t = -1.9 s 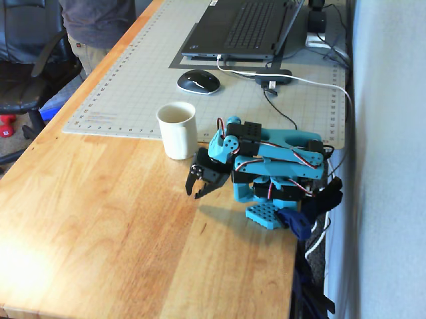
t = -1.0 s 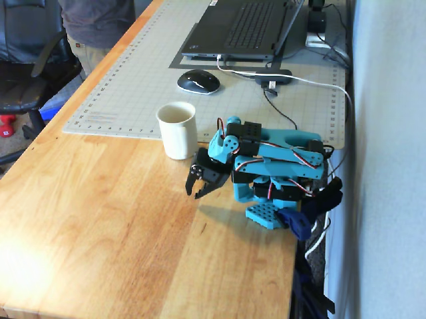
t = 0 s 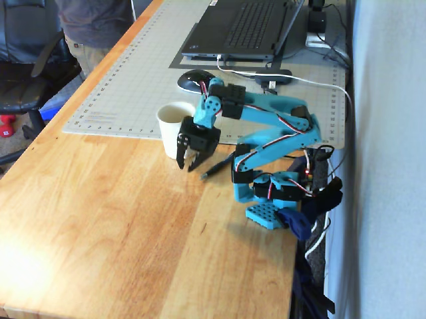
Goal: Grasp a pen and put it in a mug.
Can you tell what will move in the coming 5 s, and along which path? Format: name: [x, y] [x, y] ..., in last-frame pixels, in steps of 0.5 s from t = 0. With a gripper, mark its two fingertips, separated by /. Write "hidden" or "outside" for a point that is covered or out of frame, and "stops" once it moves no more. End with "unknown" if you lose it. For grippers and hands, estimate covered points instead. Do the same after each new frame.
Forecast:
gripper: [186, 173]/[183, 172] [186, 152]/[182, 151] [191, 147]/[187, 145] [188, 125]/[187, 122] [214, 141]/[209, 127] [209, 151]/[204, 137] [215, 156]/[204, 145] [227, 166]/[216, 156] [231, 172]/[220, 162] [232, 175]/[223, 168] [229, 173]/[226, 171]

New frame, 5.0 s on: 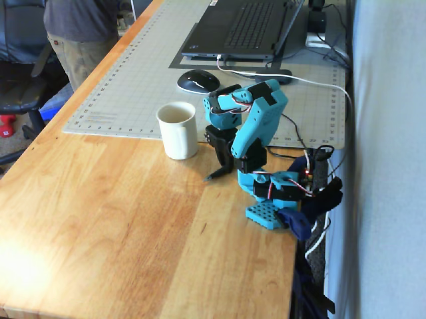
black pen: [230, 167] [218, 162] [206, 166] [193, 181] [174, 154] [154, 126] [143, 104] [146, 91] [148, 78] [154, 80] [164, 102]
gripper: [229, 173]/[226, 171] [223, 170]/[220, 167] [204, 172]/[200, 170] [194, 192]/[189, 190] [169, 185]/[164, 182] [142, 157]/[139, 152] [139, 87]/[141, 83] [134, 54]/[138, 51] [140, 60]/[144, 57] [148, 80]/[151, 77] [162, 104]/[166, 101]

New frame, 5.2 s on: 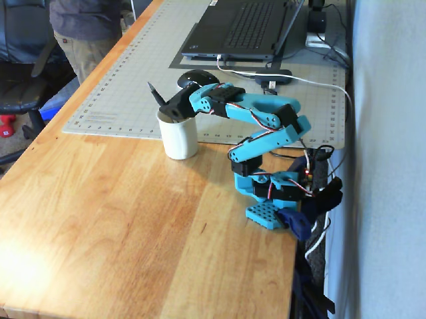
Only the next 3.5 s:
black pen: [167, 110] [172, 121] hidden hidden [172, 123] stops
gripper: [161, 109]/[164, 106] [147, 104]/[157, 93] [123, 112]/[122, 96] [130, 132]/[127, 127] [153, 161]/[150, 158] [186, 186]/[182, 184] [195, 193]/[191, 191] [195, 193]/[191, 191]

